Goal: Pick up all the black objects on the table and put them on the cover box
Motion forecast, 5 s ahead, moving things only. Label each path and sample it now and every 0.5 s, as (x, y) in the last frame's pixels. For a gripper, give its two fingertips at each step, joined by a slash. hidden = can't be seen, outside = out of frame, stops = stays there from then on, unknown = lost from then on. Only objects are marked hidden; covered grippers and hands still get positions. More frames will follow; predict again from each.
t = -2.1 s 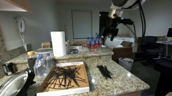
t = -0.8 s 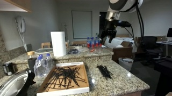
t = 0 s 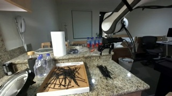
gripper: (109, 54)/(101, 55) (112, 60)/(104, 61) (112, 65)/(103, 66) (109, 68)/(101, 68) (107, 70)/(99, 70) (107, 70)/(98, 70) (107, 68)/(99, 69) (107, 70)/(99, 70) (106, 71)/(98, 70) (107, 71)/(99, 71) (105, 70)/(101, 70)

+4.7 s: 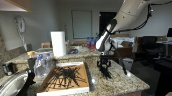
bundle of black zip ties: (105, 72) (105, 71) (105, 69) (105, 66) (105, 62) (101, 57) (89, 62) (76, 68) (67, 74) (64, 78) (64, 78)
gripper: (106, 71)/(100, 71) (104, 70)/(102, 70) (103, 70)/(102, 70) (104, 69)/(103, 69) (105, 63)/(104, 63) (100, 57)/(99, 57) (87, 62)/(86, 62) (69, 71)/(68, 71) (64, 69)/(63, 69) (65, 64)/(59, 66) (82, 57)/(74, 60)

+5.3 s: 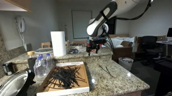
gripper: (96, 54)/(89, 56) (113, 58)/(105, 60) (114, 64)/(105, 65) (112, 68)/(103, 68) (107, 67)/(99, 67) (108, 67)/(100, 68) (109, 69)/(102, 69) (108, 70)/(105, 70) (107, 70)/(107, 70) (107, 69)/(106, 69) (103, 62)/(103, 62)

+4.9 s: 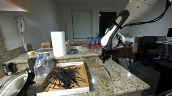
single black zip tie: (107, 71) (107, 71) (107, 71) (107, 71) (107, 71) (104, 71) (103, 69) (102, 65) (95, 60) (85, 67) (71, 75)
gripper: (104, 63)/(103, 63) (107, 62)/(104, 62) (115, 68)/(107, 68) (114, 73)/(105, 72) (110, 74)/(103, 74) (106, 75)/(104, 74) (106, 74)/(106, 73) (104, 69)/(104, 69) (101, 62)/(100, 62) (91, 70)/(90, 70) (76, 83)/(74, 83)

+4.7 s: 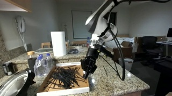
single black zip tie: (79, 74) (64, 77) (63, 78) stops
gripper: (86, 78)/(85, 78) (70, 80)/(65, 80) (79, 68)/(72, 68) (95, 64)/(88, 63) (104, 65)/(97, 64) (109, 67)/(101, 66) (109, 70)/(102, 69) (108, 72)/(105, 72) (106, 72)/(106, 72) (104, 69)/(103, 69) (101, 60)/(99, 60)

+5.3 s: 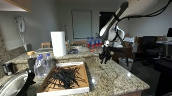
gripper: (105, 64)/(101, 63) (109, 68)/(102, 68) (107, 72)/(104, 72) (107, 72)/(103, 72) (106, 72)/(103, 72) (105, 72)/(105, 72) (105, 72)/(105, 72) (106, 71)/(106, 71) (105, 69)/(103, 69) (105, 67)/(99, 65) (106, 65)/(100, 65)

